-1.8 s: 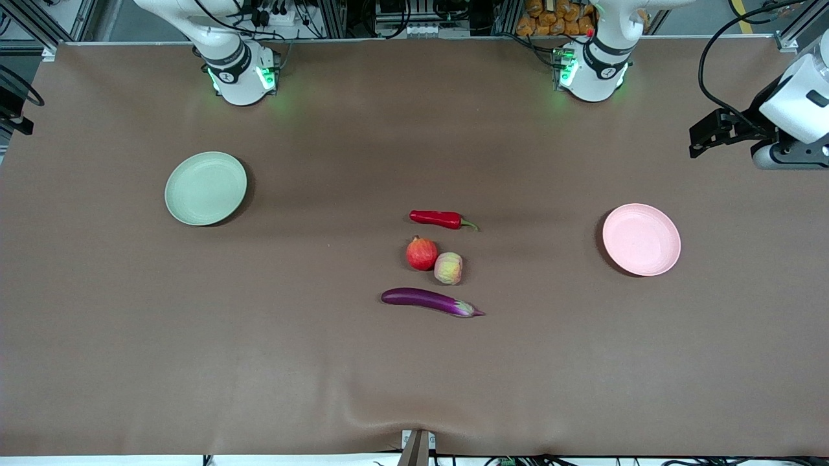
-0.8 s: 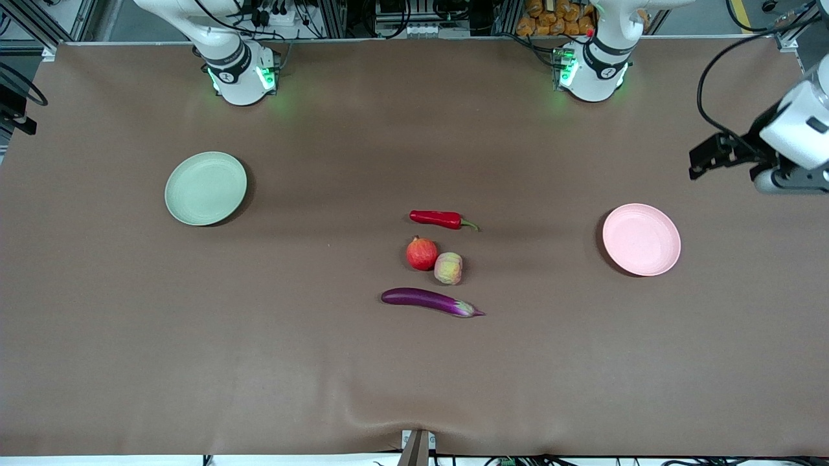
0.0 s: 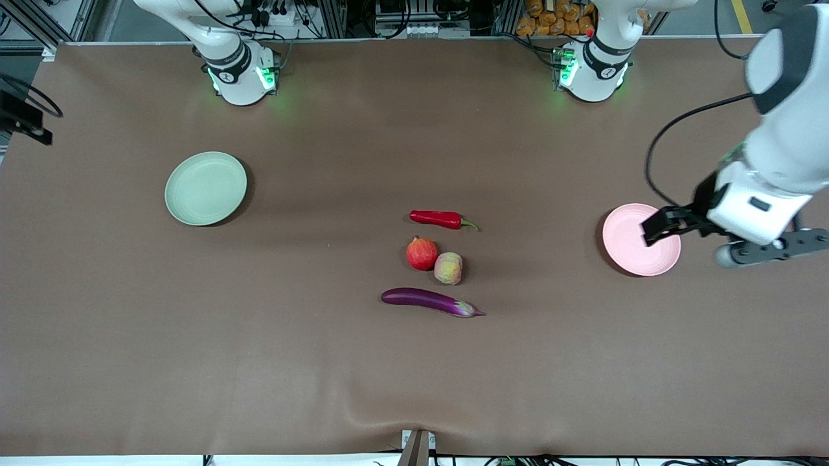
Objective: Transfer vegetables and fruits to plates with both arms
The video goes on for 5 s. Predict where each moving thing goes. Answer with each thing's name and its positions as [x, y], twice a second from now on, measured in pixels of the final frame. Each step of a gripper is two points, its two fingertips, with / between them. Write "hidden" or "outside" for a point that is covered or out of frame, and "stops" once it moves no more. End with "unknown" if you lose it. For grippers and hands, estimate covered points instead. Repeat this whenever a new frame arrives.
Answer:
robot's left gripper: [647, 242]/[697, 232] [584, 236]/[629, 218] [514, 208]/[559, 189] [444, 210]/[475, 181] [418, 232]/[435, 202] [419, 211]/[433, 183] [428, 217]/[440, 189] [433, 221]/[441, 190] [444, 228]/[448, 197] [444, 232]/[447, 201] [444, 228]/[444, 215]
robot's right gripper: outside/[51, 142] [1, 159]/[61, 151] [1, 159]/[61, 152] [2, 159]/[61, 152] [4, 161]/[63, 154] [4, 161]/[63, 154] [32, 179]/[86, 171] [76, 195]/[125, 184] [106, 211]/[150, 198] [143, 223]/[181, 211] [224, 238]/[260, 235]

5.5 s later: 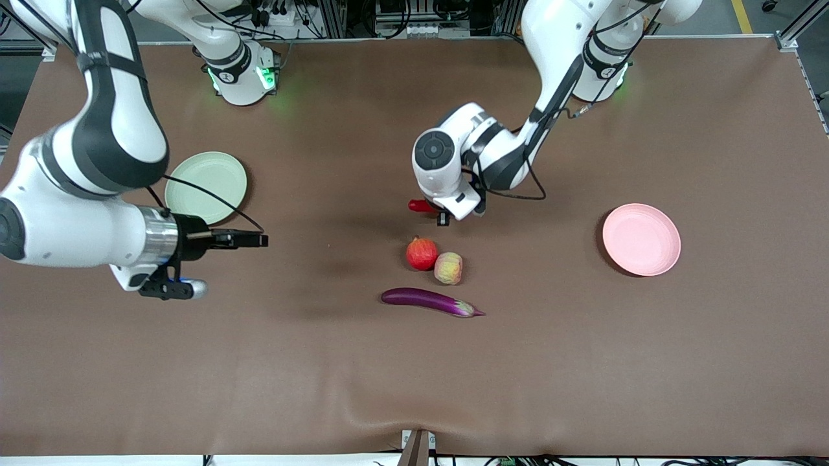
red chili pepper: [439, 206] [475, 206] [596, 237] [610, 236] [624, 236] [636, 234] [643, 230] [649, 225] hidden hidden [652, 224]
red pomegranate: [422, 254] [422, 254] [422, 254] [424, 254] [425, 255] [409, 253] [341, 243] [272, 232] [223, 213] [182, 193] [172, 189]
robot's left gripper: [445, 216]/[445, 203] [477, 213]/[477, 198] [602, 246]/[602, 230] [628, 247]/[631, 232] [636, 246]/[640, 232] [643, 245]/[648, 233] [653, 238]/[659, 226] [648, 239]/[658, 219] [650, 248]/[667, 217] [627, 249]/[642, 216] [572, 266]/[579, 227]
robot's right gripper: [231, 241]/[266, 240] [273, 249]/[307, 253] [367, 251]/[399, 259] [401, 250]/[431, 256] [411, 243]/[442, 248] [414, 245]/[439, 248] [368, 249]/[393, 256] [253, 226]/[284, 226] [179, 190]/[211, 186] [166, 186]/[193, 180] [155, 184]/[179, 177]

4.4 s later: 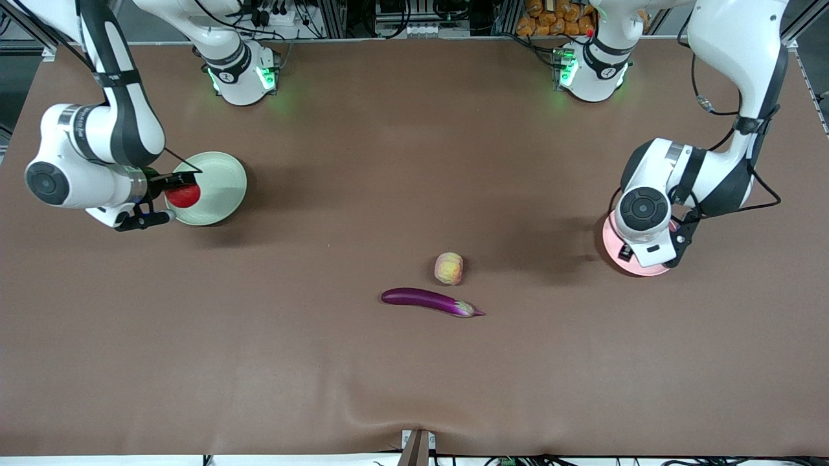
purple eggplant: [431, 302] [431, 302] [431, 302] [431, 302] [431, 302] [431, 302] [431, 302] [431, 304] [434, 312] [524, 298] [615, 284]
robot's left gripper: [632, 249]/[647, 216] [580, 263]/[587, 225] [483, 293]/[484, 254] [447, 317]/[444, 280] [416, 307]/[415, 276] [417, 314]/[418, 284] [414, 311]/[416, 282] [416, 308]/[417, 295] [415, 318]/[415, 305] [478, 329]/[472, 312] [614, 293]/[600, 275]
robot's right gripper: [165, 186]/[192, 180] [155, 185]/[179, 178] [165, 181]/[188, 174] [163, 185]/[192, 176] [153, 208]/[184, 195] [178, 220]/[208, 208] [211, 224]/[244, 215] [236, 223]/[267, 217] [274, 219]/[303, 218] [317, 226]/[346, 229] [387, 242]/[414, 254]

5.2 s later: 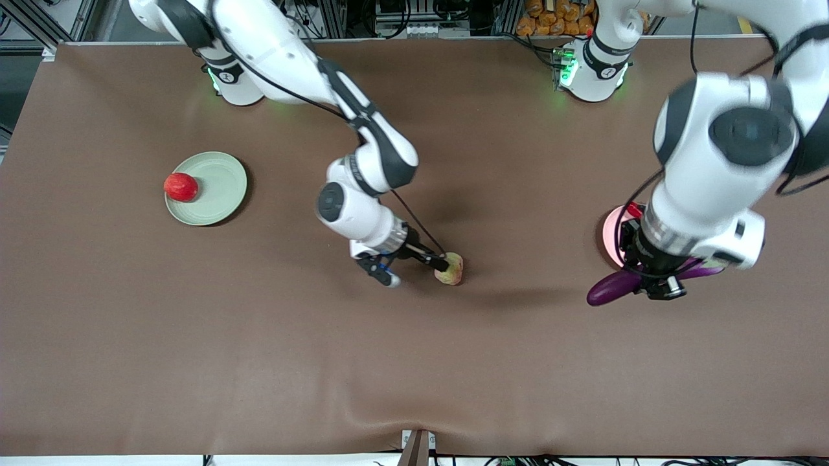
yellow-pink peach: [448, 268] [448, 269] [448, 269] [420, 266] [387, 261] [321, 249] [242, 206] [197, 189] [203, 187] [209, 185] [211, 183]
purple eggplant: [654, 278] [638, 260] [623, 242] [626, 240] [633, 240] [637, 241] [639, 239] [649, 235] stops
robot's left gripper: [638, 291]/[627, 272] [616, 262]/[620, 247] [604, 235]/[614, 224] [612, 229]/[623, 219] [627, 234]/[638, 223] [624, 232]/[635, 223] [609, 241]/[634, 219] [616, 246]/[643, 221] [625, 243]/[656, 216] [633, 235]/[670, 210] [676, 207]/[725, 187]
robot's right gripper: [421, 252]/[445, 267] [431, 265]/[453, 281] [437, 259]/[460, 275] [439, 263]/[460, 275] [405, 263]/[429, 278] [302, 248]/[330, 255] [225, 201]/[252, 202] [177, 186]/[202, 185] [186, 180]/[210, 178] [193, 177]/[216, 176] [192, 180]/[220, 177]

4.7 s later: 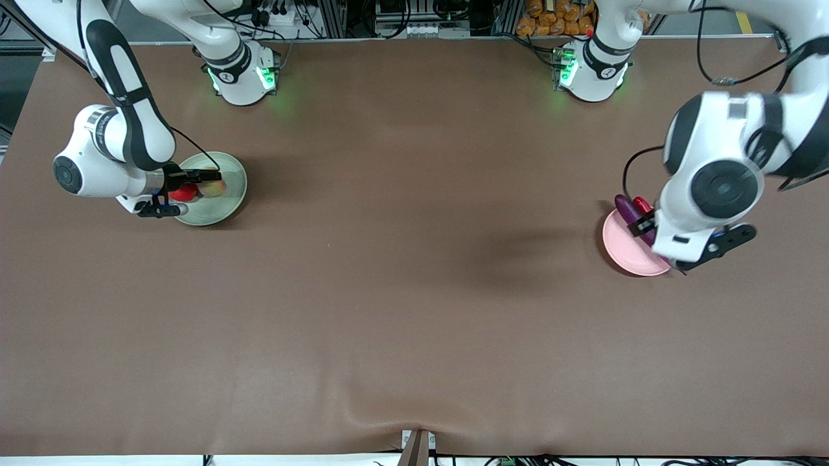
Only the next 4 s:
robot's left gripper: [643, 226]/[684, 202] [700, 193]/[753, 176] [708, 170]/[764, 158] [714, 153]/[769, 146] [697, 165]/[753, 160] [696, 158]/[753, 159] [700, 148]/[758, 149] [684, 164]/[739, 166] [706, 173]/[762, 173]
robot's right gripper: [192, 177]/[218, 175] [185, 185]/[213, 182] [134, 210]/[168, 201] [85, 196]/[133, 180] [62, 191]/[114, 174] [52, 185]/[105, 167] [64, 156]/[116, 137] [68, 150]/[124, 136] [59, 153]/[115, 139]

